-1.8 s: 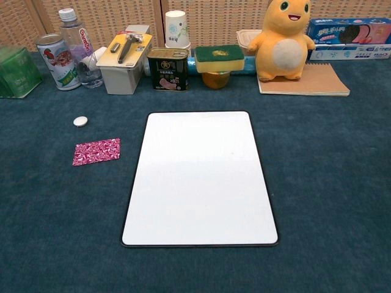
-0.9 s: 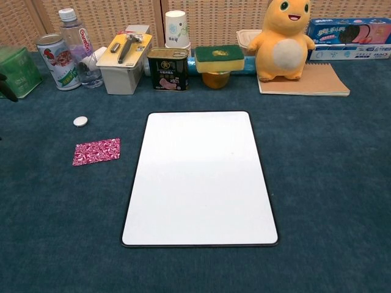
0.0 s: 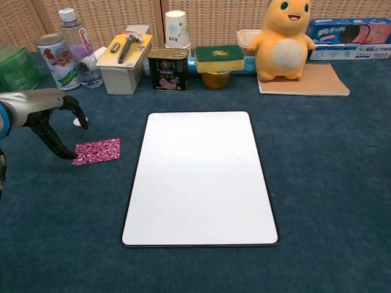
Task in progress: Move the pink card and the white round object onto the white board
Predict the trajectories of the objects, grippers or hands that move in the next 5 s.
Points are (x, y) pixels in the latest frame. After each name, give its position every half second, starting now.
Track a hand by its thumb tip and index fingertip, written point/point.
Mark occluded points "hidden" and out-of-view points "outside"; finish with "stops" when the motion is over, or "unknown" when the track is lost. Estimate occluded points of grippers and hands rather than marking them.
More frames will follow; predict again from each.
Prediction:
pink patterned card: (97, 151) (97, 151) (97, 151) (97, 151) (97, 151) (97, 151) (97, 151) (97, 153) (97, 148) (134, 142) (174, 145)
left robot hand: (76, 156)/(86, 128) (85, 161)/(95, 134) (92, 164)/(100, 137) (93, 165)/(100, 138) (94, 166)/(101, 139) (94, 165)/(99, 140) (91, 164)/(97, 141) (89, 165)/(95, 142) (87, 159)/(95, 136) (124, 154)/(132, 130) (165, 157)/(170, 132)

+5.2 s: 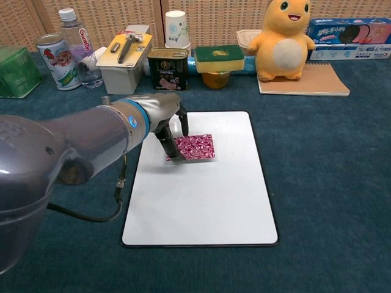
pink patterned card: (190, 148) (193, 164) stops
white round magnet: (81, 121) hidden (81, 121) (81, 121) (81, 121) (81, 121) (81, 122) (82, 121) (88, 118) (131, 121) (188, 151)
left robot hand: (182, 159)/(186, 135) (170, 159)/(183, 98) (76, 132)/(86, 80) (69, 132)/(74, 103) (72, 131)/(76, 111) (77, 129)/(82, 115) (78, 129)/(82, 117) (79, 129)/(81, 116) (84, 127)/(87, 114) (125, 130)/(131, 115) (182, 162)/(189, 144)

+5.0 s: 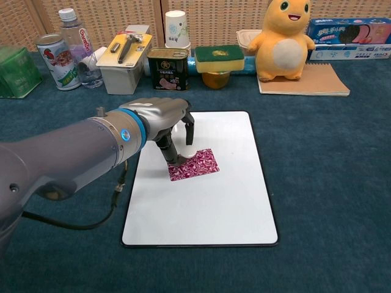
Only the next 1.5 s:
white round magnet: (188, 151) (190, 156) (188, 162) (188, 162)
left robot hand: (182, 162)/(189, 144) (184, 166)/(190, 148) (180, 170)/(187, 142) (170, 156)/(189, 90)

